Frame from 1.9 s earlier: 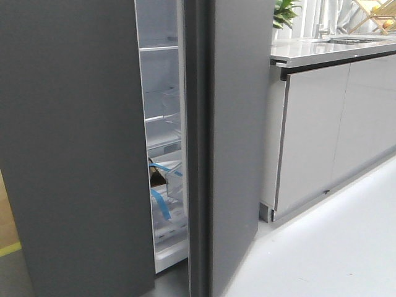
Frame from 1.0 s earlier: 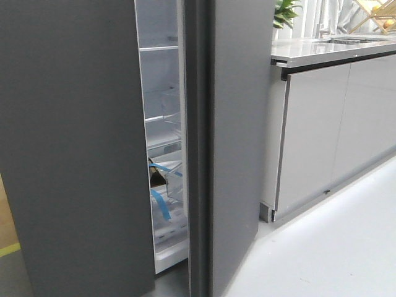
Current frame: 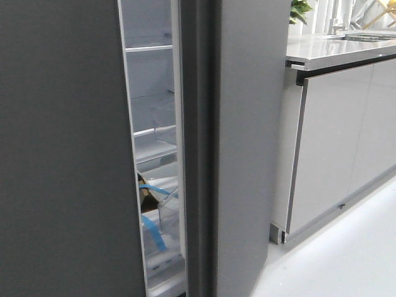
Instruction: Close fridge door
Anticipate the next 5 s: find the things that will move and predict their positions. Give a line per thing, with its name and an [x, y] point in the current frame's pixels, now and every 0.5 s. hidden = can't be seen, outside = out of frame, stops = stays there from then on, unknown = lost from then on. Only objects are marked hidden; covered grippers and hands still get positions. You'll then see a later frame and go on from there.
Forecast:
dark gray fridge door: [230, 143] [226, 143] [222, 144] [219, 144] stops

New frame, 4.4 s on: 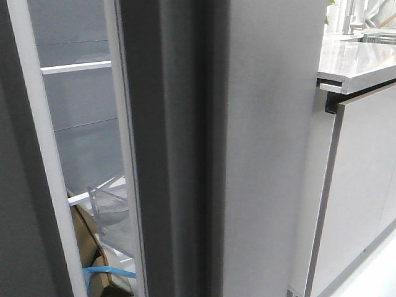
dark gray fridge door: [218, 144] [218, 144] [218, 144] [214, 143] [196, 142] [183, 142] [175, 142] [171, 142] stops

